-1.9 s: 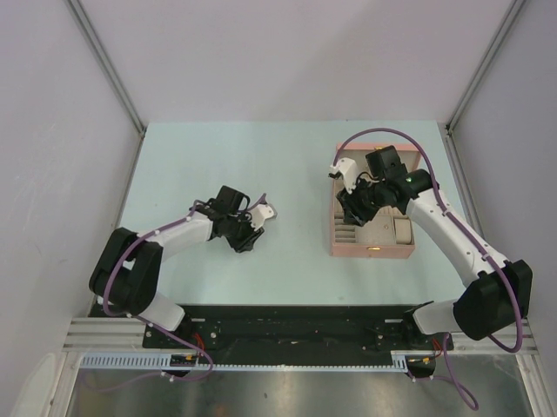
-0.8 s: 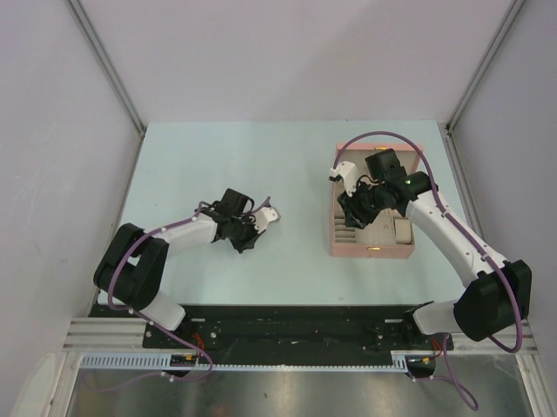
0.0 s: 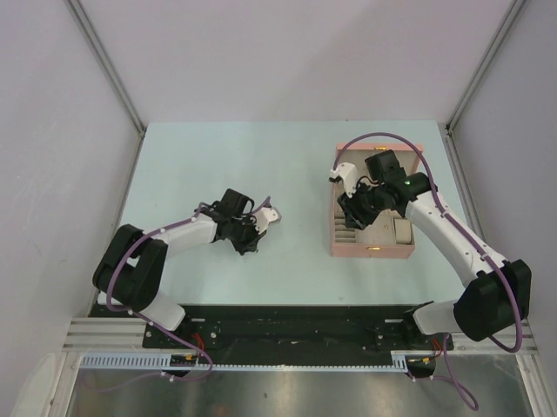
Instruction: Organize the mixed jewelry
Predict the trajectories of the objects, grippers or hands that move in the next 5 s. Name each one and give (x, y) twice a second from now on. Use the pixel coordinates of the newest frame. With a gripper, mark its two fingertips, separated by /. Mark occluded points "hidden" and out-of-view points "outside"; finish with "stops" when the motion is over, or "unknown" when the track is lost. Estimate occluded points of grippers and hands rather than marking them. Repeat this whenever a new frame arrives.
small gold earring: (257, 251) (267, 246) (289, 208) (296, 202) (300, 197) (300, 196) (299, 199) (299, 200) (298, 200) (299, 200) (301, 194)
robot's left gripper: (255, 249)/(255, 249) (265, 243)/(265, 243) (288, 206)/(288, 206) (297, 203)/(297, 203) (299, 194)/(299, 194) (298, 197)/(298, 197) (299, 199)/(299, 199) (299, 200)/(299, 200) (299, 200)/(299, 200) (299, 200)/(299, 200) (299, 196)/(299, 196)
robot's right gripper: (346, 225)/(350, 219) (342, 219)/(347, 212) (333, 197)/(340, 185) (319, 201)/(325, 182) (309, 213)/(312, 191) (303, 206)/(305, 188) (298, 202)/(300, 191) (298, 201)/(299, 195) (299, 204)/(300, 195) (300, 204)/(301, 194) (313, 203)/(314, 190)

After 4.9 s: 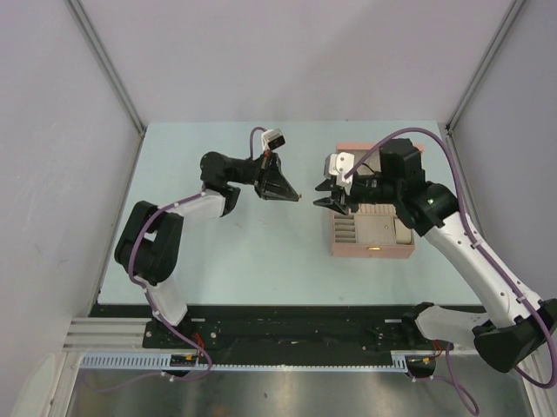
small gold earring: (301, 196) (304, 177) (305, 162) (304, 154) (309, 159) stops
robot's left gripper: (299, 197)/(299, 197) (302, 178)/(302, 178) (303, 163)/(303, 163) (302, 154)/(302, 154) (307, 160)/(307, 160) stops
robot's right gripper: (313, 202)/(314, 190) (314, 196)/(315, 183) (314, 169)/(317, 155) (313, 160)/(315, 145) (308, 165)/(309, 149) (308, 165)/(309, 154) (308, 167)/(308, 157) stops

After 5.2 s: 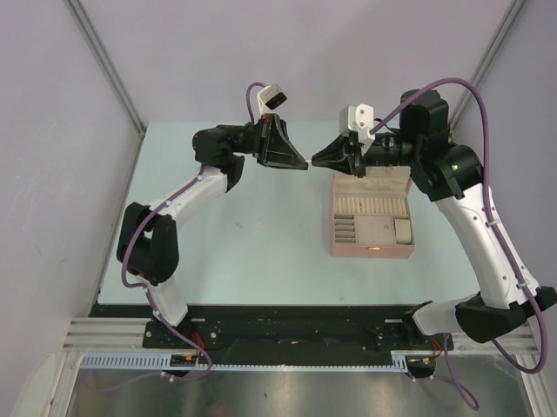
small gold earring: (311, 162) (332, 163) (352, 169) hidden hidden hidden hidden hidden hidden hidden hidden
robot's left gripper: (308, 164)/(306, 163) (300, 162)/(298, 160) (293, 148)/(294, 147) (272, 172)/(278, 172) (258, 181)/(266, 183) (253, 185)/(264, 188) stops
robot's right gripper: (312, 161)/(312, 158) (332, 162)/(332, 159) (357, 171)/(358, 169) (374, 198)/(375, 196) (384, 224)/(385, 222) (382, 228)/(383, 226) stops

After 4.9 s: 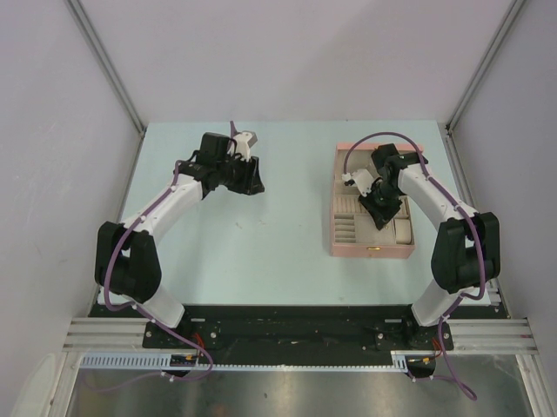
robot's left gripper: (253, 186)/(263, 189) (253, 187)/(263, 190) (253, 187)/(264, 191) (254, 187)/(264, 191) (253, 187)/(264, 191) (254, 188)/(264, 191) (254, 188)/(264, 192) (247, 195)/(257, 200) (241, 203)/(251, 209) (233, 211)/(242, 217) (227, 209)/(236, 215)
robot's right gripper: (379, 227)/(380, 226) (381, 227)/(382, 226) (381, 227)/(382, 226) (381, 227)/(382, 226) (378, 229)/(379, 227) (376, 229)/(379, 226) (373, 225)/(378, 220) (368, 209)/(374, 204) (346, 200)/(351, 193) (335, 206)/(340, 198) (303, 205)/(308, 196)

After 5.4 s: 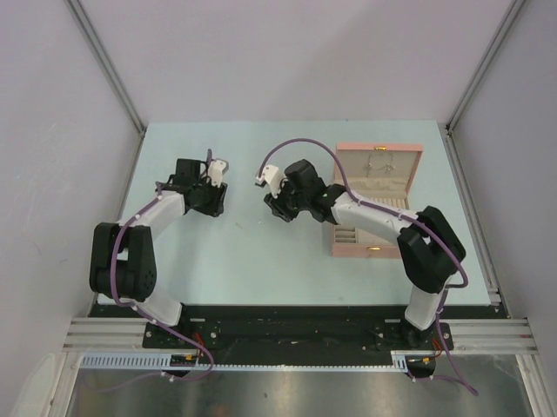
robot's right gripper: (274, 213)/(278, 206) (265, 220)/(269, 214) (260, 222)/(263, 217) (259, 224)/(262, 219) (261, 224)/(263, 220) (260, 223)/(262, 220) (260, 221)/(261, 220) (261, 220)/(261, 220) (274, 208)/(274, 208) (322, 178)/(322, 178) (393, 195)/(393, 195)

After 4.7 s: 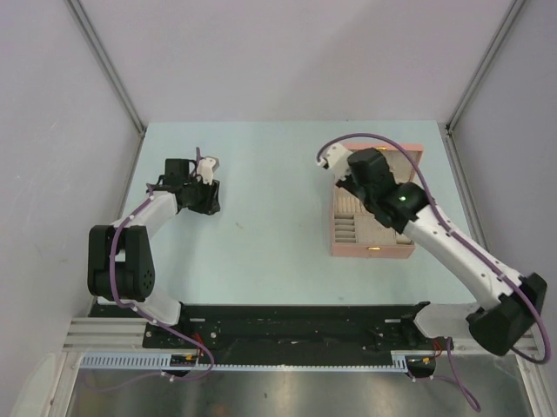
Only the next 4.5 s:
robot's left gripper: (208, 205)/(218, 208) (209, 205)/(220, 208) (208, 202)/(219, 205) (204, 193)/(216, 197) stops
robot's right gripper: (364, 177)/(364, 177) (395, 207)/(395, 207) (376, 210)/(376, 210) (366, 215)/(366, 215) (365, 217)/(365, 217) stops

